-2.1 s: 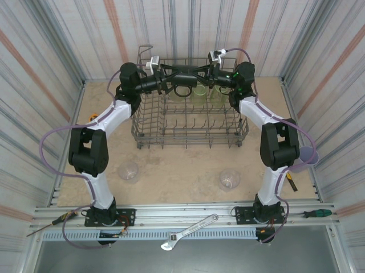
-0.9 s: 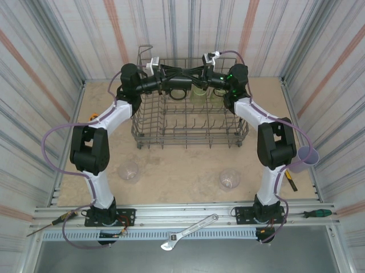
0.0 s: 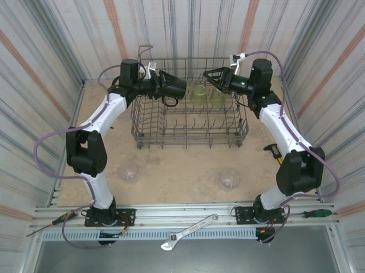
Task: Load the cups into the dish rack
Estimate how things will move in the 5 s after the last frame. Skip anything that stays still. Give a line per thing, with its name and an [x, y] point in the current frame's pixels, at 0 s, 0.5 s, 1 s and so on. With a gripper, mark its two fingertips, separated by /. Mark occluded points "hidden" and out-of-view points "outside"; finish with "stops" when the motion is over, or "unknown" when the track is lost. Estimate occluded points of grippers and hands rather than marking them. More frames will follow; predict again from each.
black mug: [174, 89] [171, 93] [169, 97] [168, 101] [171, 103] [172, 106] [173, 109] [173, 111] stops
robot's left gripper: [170, 89]/[177, 80] [162, 90]/[175, 84] [162, 90]/[178, 89] [158, 94]/[174, 95] [163, 98]/[178, 99] [164, 99]/[179, 100] [164, 101]/[179, 103] [164, 105]/[179, 106] [163, 99]/[181, 100] [161, 91]/[180, 90] [164, 89]/[184, 90]
robot's right gripper: [205, 74]/[208, 79] [215, 91]/[226, 96] [223, 102]/[235, 105] [225, 112]/[239, 115] [225, 116]/[239, 119] [225, 118]/[239, 120] [225, 120]/[240, 122] [226, 121]/[241, 122] [227, 122]/[241, 123] [227, 122]/[242, 124] [229, 120]/[245, 123]

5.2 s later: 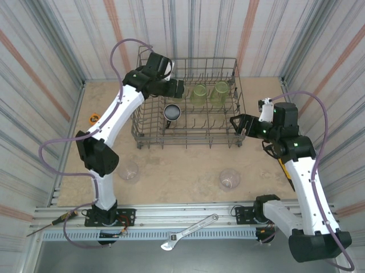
lavender cup: hidden [304, 159] [304, 159] [304, 159] [304, 159] [304, 159] [304, 158] [302, 156] [298, 143] [292, 118] [275, 93]
robot's left gripper: [162, 88]/[182, 91] [156, 92]/[176, 98] [155, 98]/[175, 106] [163, 99]/[182, 109] [163, 99]/[182, 110] [165, 100]/[184, 111] [165, 101]/[184, 112] [165, 101]/[184, 112] [166, 102]/[184, 113] [166, 102]/[185, 113] [163, 100]/[182, 111]
robot's right gripper: [231, 120]/[249, 123] [250, 115]/[271, 124] [270, 121]/[291, 134] [283, 127]/[302, 141] [287, 137]/[305, 153] [290, 141]/[305, 157] [300, 149]/[301, 151] [300, 149]/[300, 149] [297, 138]/[297, 138] [296, 112]/[297, 113] [280, 83]/[280, 84]

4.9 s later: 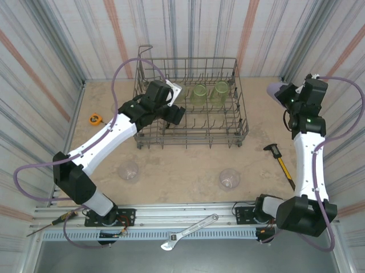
lavender cup: [280, 94] [254, 87] [234, 84] [221, 87] [209, 91] [198, 91] [190, 90] [187, 91] [186, 91] [185, 91] [188, 90]
robot's left gripper: [163, 101]/[182, 112] [156, 100]/[176, 108] [148, 99]/[168, 102] [149, 99]/[167, 96] [156, 95]/[170, 85] [165, 98]/[176, 85] [169, 94]/[177, 79] [173, 92]/[179, 77] [174, 86]/[176, 78] [174, 91]/[178, 81] [173, 90]/[179, 82]
robot's right gripper: [282, 87]/[283, 88] [258, 77]/[258, 78] [239, 80]/[239, 81] [225, 86]/[225, 87] [216, 87]/[216, 87] [206, 85]/[206, 86] [198, 88]/[198, 88] [196, 83]/[196, 83] [194, 83]/[194, 84] [194, 83]/[194, 90] [202, 92]/[211, 99]

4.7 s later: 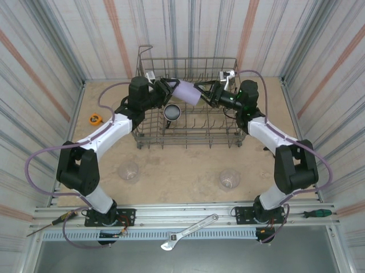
lavender cup: [185, 92] [190, 89] [195, 88] [197, 95] [198, 97] [197, 99] [198, 105] [198, 111] stops
robot's left gripper: [173, 91]/[178, 82] [174, 85]/[182, 79] [183, 79]/[196, 78] [187, 86]/[200, 88] [191, 88]/[204, 91] [191, 88]/[203, 92] [190, 93]/[203, 96] [192, 99]/[204, 102] [190, 100]/[206, 103] [187, 102]/[206, 104] [185, 95]/[205, 98]
robot's right gripper: [195, 85]/[198, 92] [209, 96]/[220, 102] [221, 105]/[237, 109] [224, 110]/[240, 112] [224, 113]/[241, 115] [225, 114]/[242, 116] [226, 115]/[243, 117] [227, 117]/[243, 118] stops

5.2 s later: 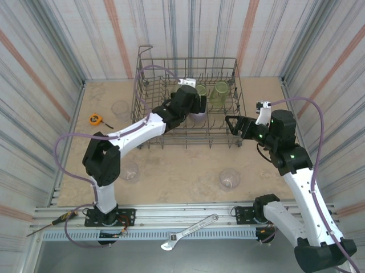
robot's left gripper: [183, 96]/[203, 98] [173, 93]/[194, 95] [149, 86]/[172, 86] [114, 88]/[135, 84] [99, 99]/[117, 90] [109, 106]/[125, 97] [114, 104]/[131, 97] [117, 105]/[132, 99] [122, 108]/[131, 104] [126, 109]/[127, 109] [123, 109]/[124, 109]

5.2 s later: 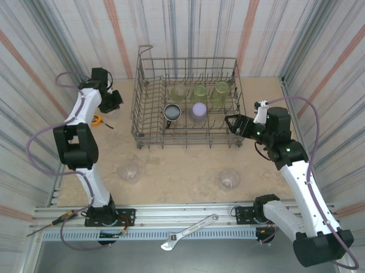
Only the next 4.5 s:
clear plastic cup: [113, 109] [112, 103] [111, 97] [116, 85] [125, 77] [140, 80] [153, 85] [156, 86] stops
robot's left gripper: [118, 107]/[119, 107] [118, 102]/[119, 102] [112, 93]/[113, 92] [115, 83]/[116, 82] [119, 74]/[120, 74] [140, 78]/[140, 78] [153, 83]/[153, 83] stops
robot's right gripper: [226, 118]/[242, 123] [219, 116]/[235, 121] [211, 116]/[226, 121] [199, 112]/[214, 116] [190, 106]/[205, 110] [181, 98]/[193, 102] [170, 88]/[178, 93] [165, 84]/[172, 91] [164, 81]/[168, 90] [163, 79]/[165, 87]

